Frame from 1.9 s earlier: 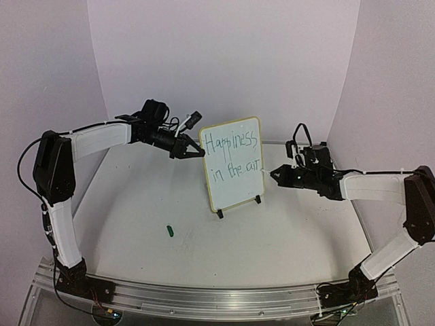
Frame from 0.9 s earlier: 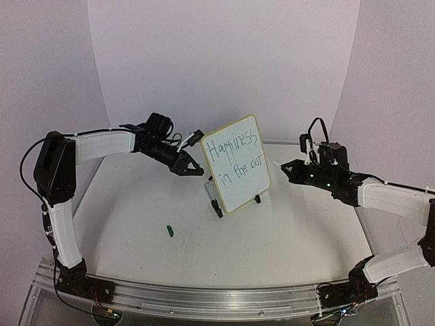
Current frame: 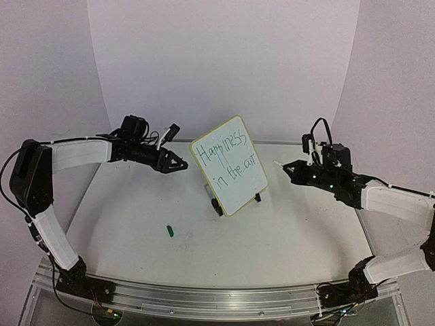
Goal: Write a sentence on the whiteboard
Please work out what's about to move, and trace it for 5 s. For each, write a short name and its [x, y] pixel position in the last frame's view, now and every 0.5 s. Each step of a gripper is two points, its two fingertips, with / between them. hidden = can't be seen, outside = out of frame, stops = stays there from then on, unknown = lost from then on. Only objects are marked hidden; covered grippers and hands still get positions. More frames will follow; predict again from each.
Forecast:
green marker cap: [170, 231] [170, 231] [170, 231] [170, 231] [170, 231] [171, 231] [171, 231] [169, 232] [167, 233] [168, 231] [172, 221]
white marker pen: [288, 168] [289, 167] [291, 173] [290, 179] [288, 182] [287, 185] [286, 186] [286, 188] [279, 193] [253, 205] [205, 225]
left gripper: [188, 164]/[187, 168] [182, 165]/[181, 169] [163, 201]/[161, 204] [169, 228]/[156, 236] [172, 227]/[164, 232] [175, 226]/[169, 229] [174, 224]/[169, 228] [172, 225]/[167, 229] [171, 226]/[166, 230] [170, 224]/[166, 228] [173, 214]/[170, 217]
right gripper: [283, 165]/[283, 168] [284, 164]/[284, 167] [285, 170]/[285, 174] [284, 175]/[283, 179] [283, 179]/[282, 183] [281, 182]/[281, 185] [281, 184]/[281, 187] [281, 185]/[280, 188] [275, 189]/[274, 193] [249, 202]/[248, 206] [202, 221]/[200, 226]

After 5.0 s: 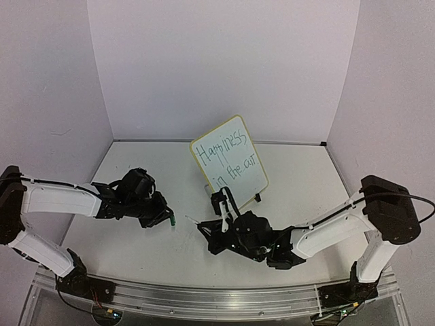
white marker pen: [202, 227] [193, 234] [190, 232] stops
right gripper: [199, 223]/[197, 227] [190, 230]/[188, 234] [187, 228]/[185, 233] [186, 228]/[184, 232] stops

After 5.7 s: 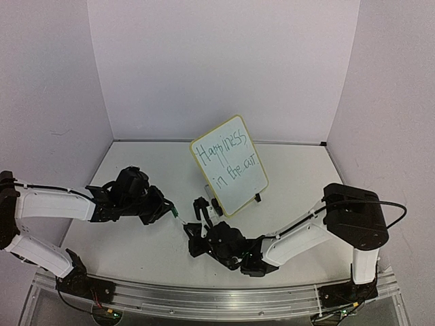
green marker cap: [174, 211] [173, 207] [171, 203] [170, 201] [171, 199] [170, 197] [170, 193] [201, 179] [212, 197] [222, 217] [226, 226]
white marker pen: [188, 228] [186, 224] [183, 220] [181, 217] [181, 214] [180, 212] [181, 208] [214, 193] [227, 205] [239, 219] [242, 232]
left gripper: [173, 204]/[171, 209] [172, 201]/[169, 205] [171, 197]/[168, 201] [169, 195]/[167, 199] [169, 194]/[167, 198] [168, 191]/[166, 195] [170, 189]/[165, 197] [166, 173]/[151, 187] [157, 171]/[142, 183] [149, 170]/[133, 179] [143, 172]/[126, 179]
right gripper: [187, 223]/[184, 227] [185, 219]/[181, 222] [182, 215]/[178, 217] [180, 211]/[176, 214] [179, 207]/[175, 211] [178, 205]/[174, 208] [179, 201]/[175, 204] [213, 188]/[209, 192] [225, 200]/[221, 204] [235, 215]/[232, 219] [249, 212]/[242, 224]

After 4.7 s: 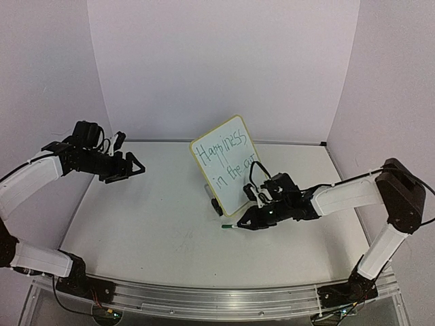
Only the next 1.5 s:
white marker pen: [244, 225] [241, 234] stops
left gripper: [145, 170]/[128, 177] [135, 170]/[121, 177] [109, 160]/[104, 168] [92, 148]/[92, 163]
right gripper: [239, 221]/[237, 225] [264, 198]/[256, 212] [301, 172]/[297, 187] [319, 176]/[319, 194]

